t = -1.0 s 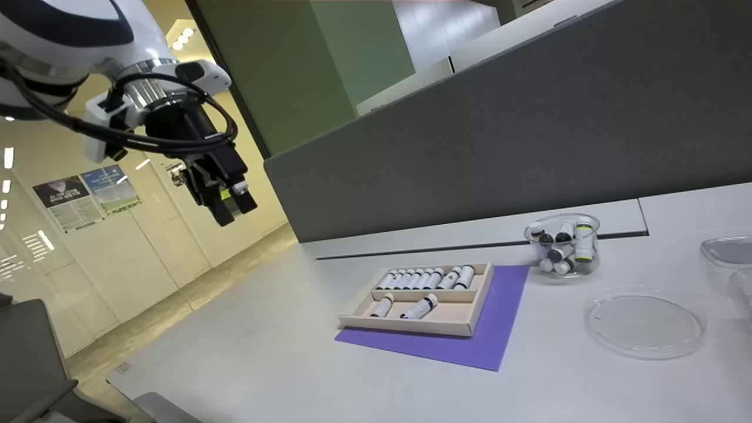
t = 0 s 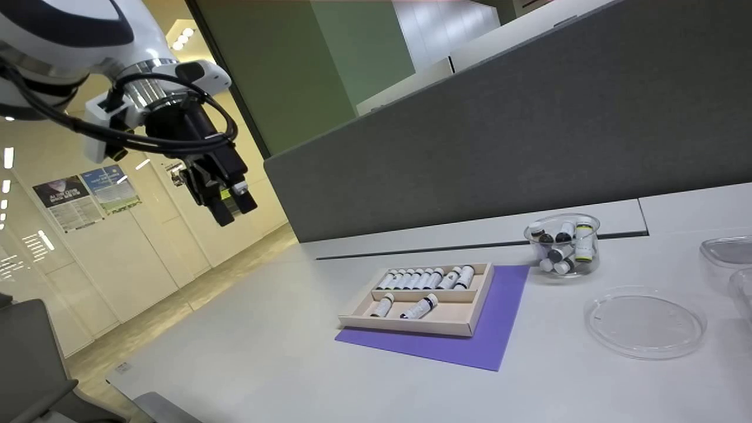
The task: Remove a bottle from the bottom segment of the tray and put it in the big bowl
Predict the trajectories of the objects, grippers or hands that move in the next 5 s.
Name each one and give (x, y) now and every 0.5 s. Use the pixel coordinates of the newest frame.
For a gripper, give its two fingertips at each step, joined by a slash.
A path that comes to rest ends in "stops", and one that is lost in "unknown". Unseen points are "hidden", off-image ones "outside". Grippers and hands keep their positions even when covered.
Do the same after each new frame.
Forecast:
black two-finger gripper: (224, 222)/(248, 209) (243, 216)/(272, 197) (315, 201)/(351, 183) (364, 218)/(404, 215) (371, 234)/(411, 235) (379, 249)/(419, 254) (390, 276)/(433, 285) (399, 302)/(440, 311) (409, 313)/(441, 318) (419, 310)/(436, 313) outside

